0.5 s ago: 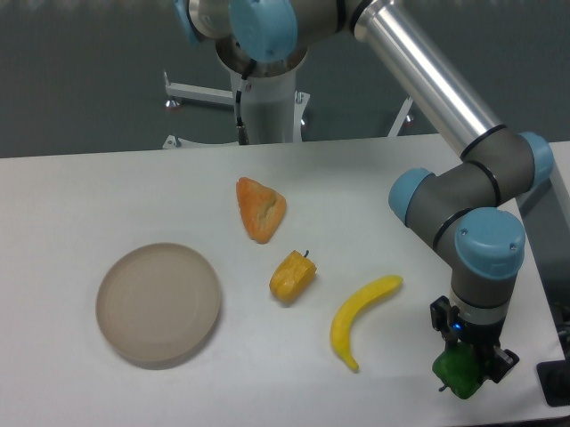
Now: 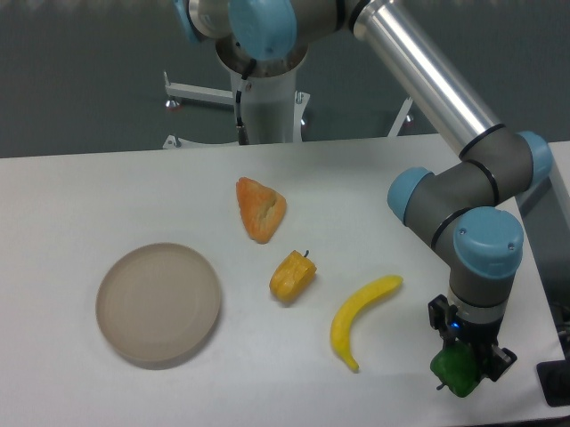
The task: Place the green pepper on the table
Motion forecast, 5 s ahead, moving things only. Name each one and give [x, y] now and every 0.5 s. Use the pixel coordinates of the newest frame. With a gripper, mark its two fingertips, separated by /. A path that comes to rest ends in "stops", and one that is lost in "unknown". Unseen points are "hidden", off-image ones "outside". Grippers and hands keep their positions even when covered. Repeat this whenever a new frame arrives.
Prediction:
green pepper: [457, 368] [449, 318] [441, 268] [433, 227] [427, 221] [421, 214] [416, 210] [415, 212] stops
gripper: [472, 371]/[456, 356] [466, 358]/[449, 343] [438, 283]/[423, 269] [448, 226]/[437, 213] [439, 210]/[427, 198] [431, 209]/[420, 196] [426, 214]/[414, 201] [425, 217]/[414, 203] [426, 220]/[411, 203] [432, 224]/[408, 198] [443, 224]/[413, 192]

